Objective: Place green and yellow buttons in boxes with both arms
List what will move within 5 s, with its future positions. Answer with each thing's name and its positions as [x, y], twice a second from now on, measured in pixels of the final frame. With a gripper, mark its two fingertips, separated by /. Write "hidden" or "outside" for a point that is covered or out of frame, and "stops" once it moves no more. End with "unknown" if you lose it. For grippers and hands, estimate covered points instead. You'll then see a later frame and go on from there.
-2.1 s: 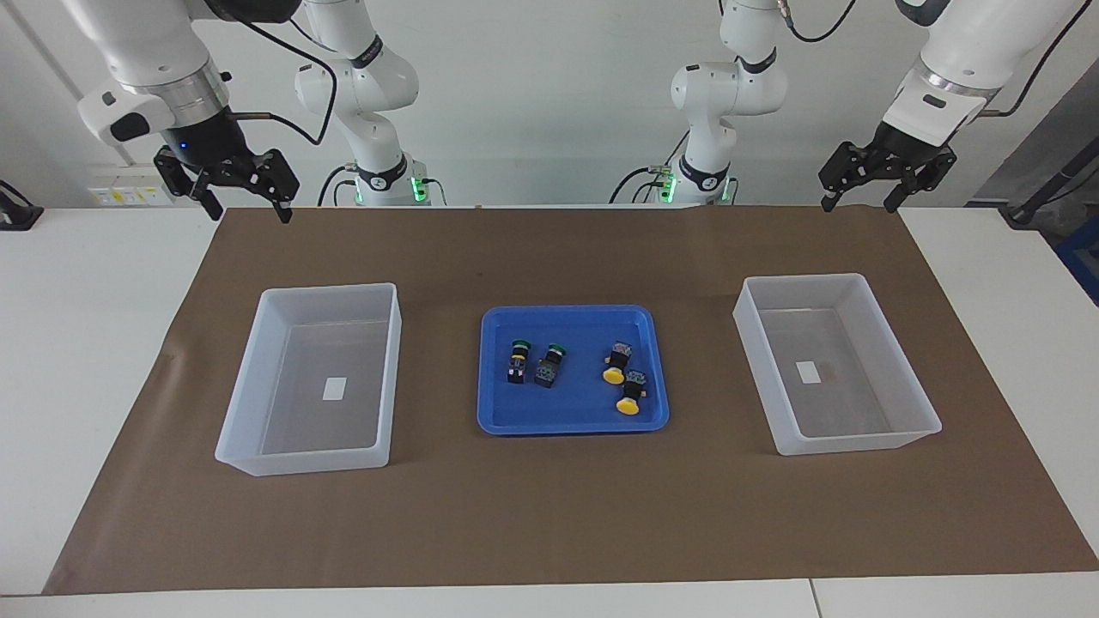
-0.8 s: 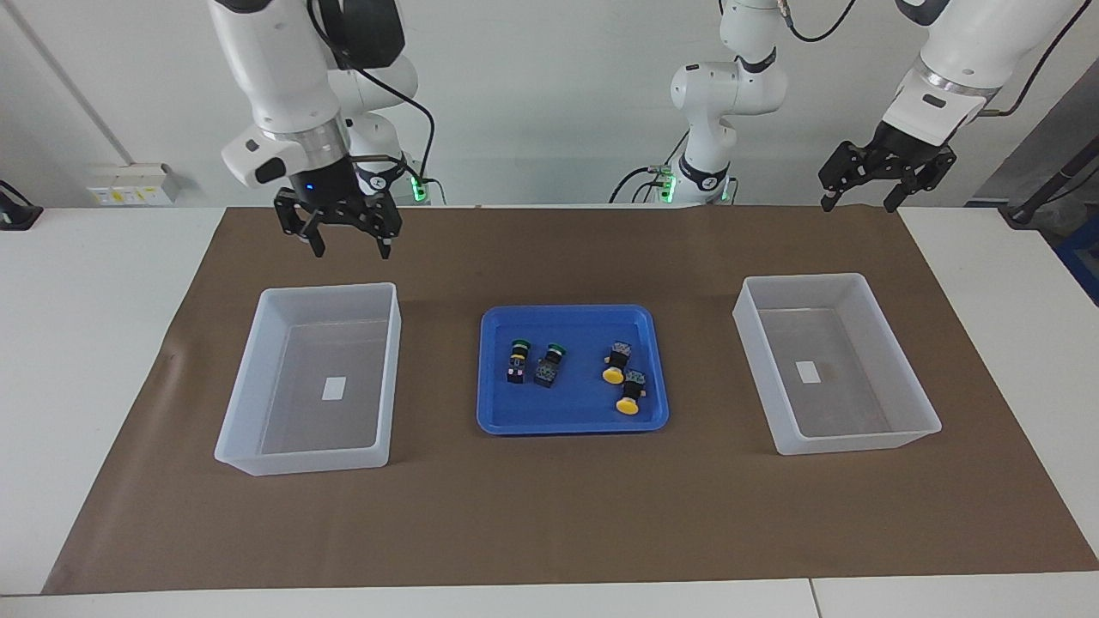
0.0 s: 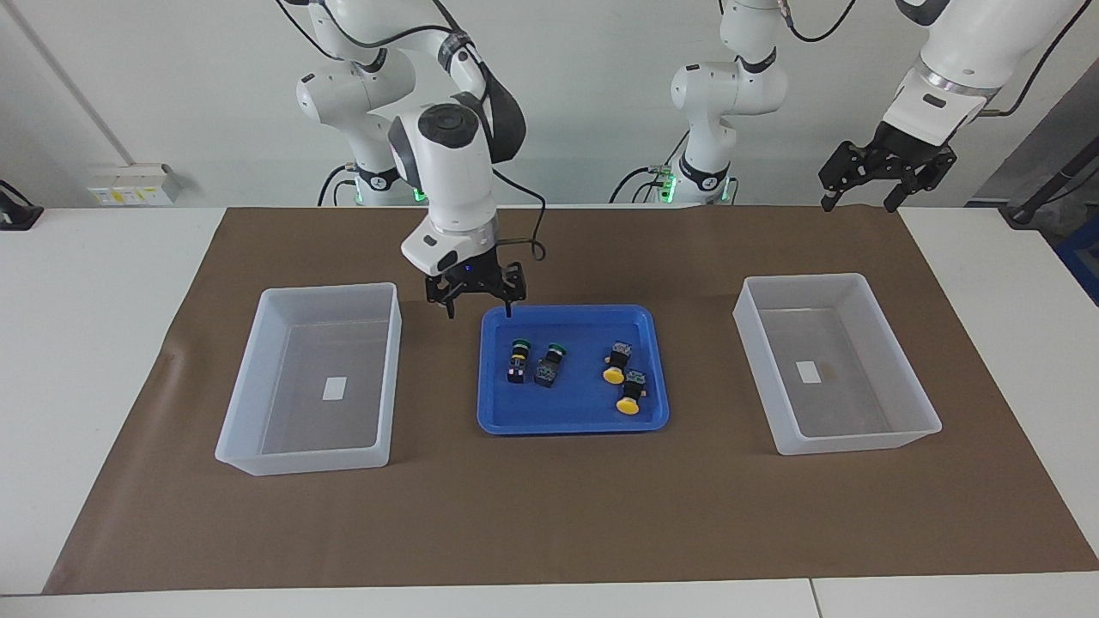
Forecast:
green button with yellow band: [519, 360] [519, 360] [519, 359] [520, 357] [520, 356] [520, 352] [445, 349] [301, 388] [322, 395] stops
robot's left gripper: [830, 206]/[889, 206] [830, 206]/[889, 206] [830, 206]/[889, 206] [830, 206]/[889, 206] [830, 206]/[889, 206] [830, 206]/[889, 206] [797, 230]/[857, 234] [670, 289]/[724, 299] [590, 329]/[637, 339] [590, 339]/[635, 348] [596, 345]/[634, 352]
robot's right gripper: [471, 337]/[520, 334] [484, 344]/[517, 341] [490, 354]/[522, 349] [495, 351]/[526, 347] [510, 346]/[529, 343] [469, 328]/[492, 327] [299, 355]/[323, 355] [301, 375]/[323, 374] [294, 376]/[334, 374] [319, 347]/[372, 343] [433, 343]/[481, 347]

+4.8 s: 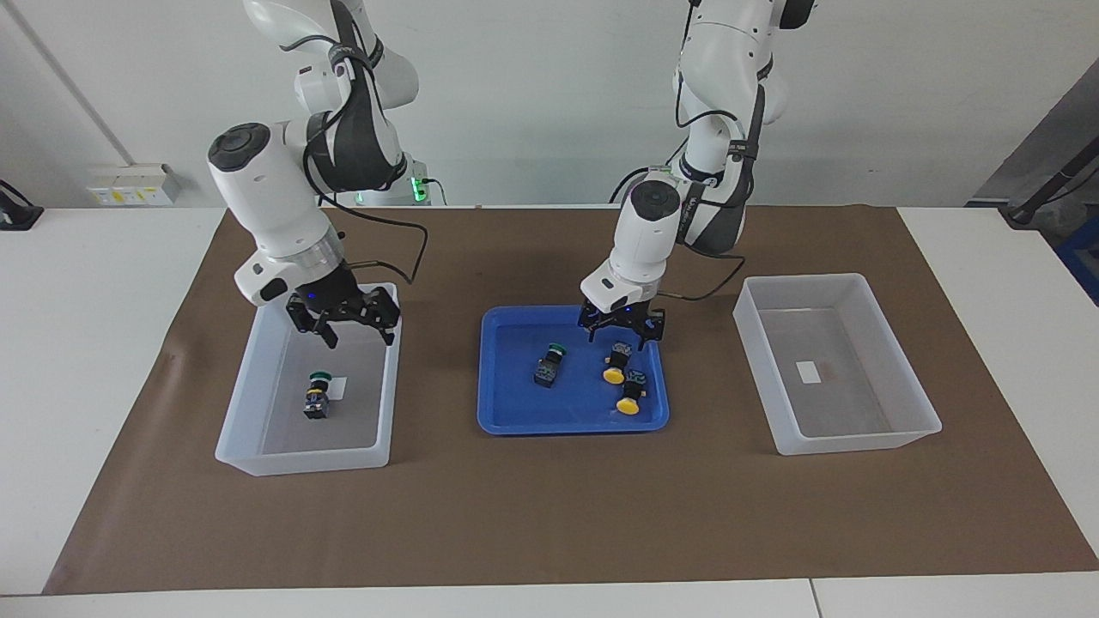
green button: [549, 366] [549, 366] [549, 366] [549, 366] [514, 367] [458, 368] [402, 370] [358, 372] [344, 373] stops
yellow button: [616, 362] [616, 362] [627, 355] [717, 352] [775, 365] [795, 385] [816, 405] [824, 414] stops
robot's left gripper: [594, 341]/[637, 349] [605, 351]/[625, 355] [624, 338]/[644, 342] [703, 330]/[724, 330] [824, 348]/[847, 346] [853, 367]/[876, 367] [816, 395]/[840, 397] [815, 387]/[868, 388] [755, 342]/[810, 347] [670, 339]/[723, 348] [615, 366]/[663, 376]
robot's right gripper: [385, 344]/[436, 344] [490, 339]/[533, 351] [512, 340]/[548, 357] [529, 348]/[563, 364] [536, 354]/[560, 365] [514, 345]/[527, 351] [401, 352]/[417, 355] [320, 356]/[337, 355] [320, 356]/[356, 356] [261, 324]/[318, 329] [212, 224]/[274, 232]

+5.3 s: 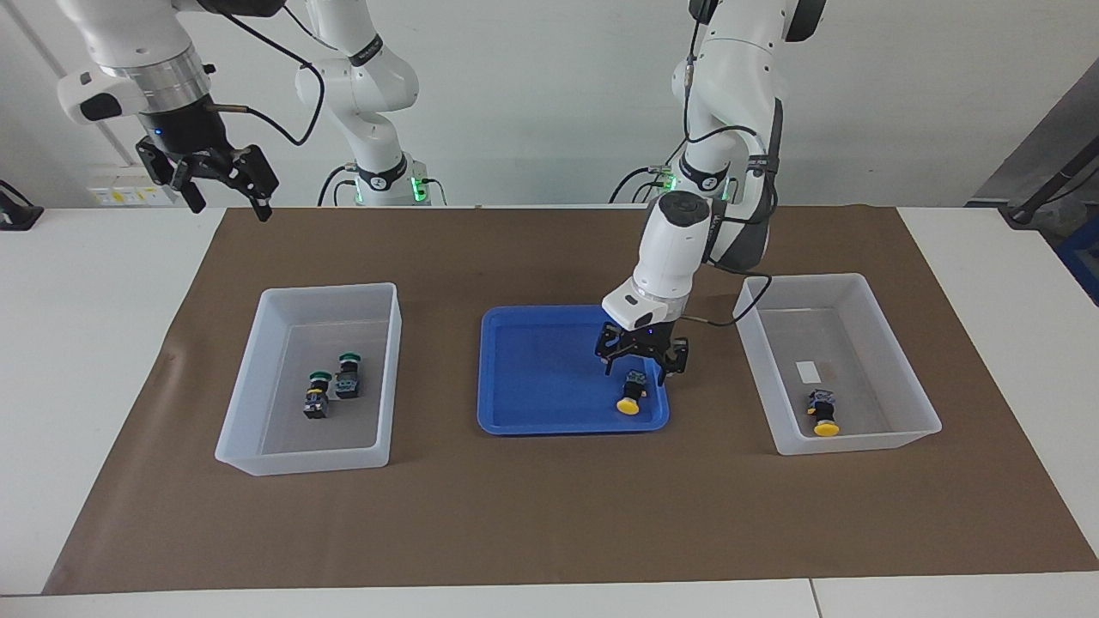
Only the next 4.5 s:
yellow button: [632, 393] [632, 393] [628, 391] [745, 378] [831, 376] [847, 371] [812, 392] [800, 402] stops
robot's left gripper: [608, 378]/[656, 387] [611, 383]/[646, 390] [626, 385]/[647, 388] [733, 369]/[755, 368] [838, 371]/[859, 366] [826, 366]/[847, 364] [797, 387]/[822, 386] [795, 380]/[845, 378] [813, 322]/[866, 320] [844, 254]/[903, 252]

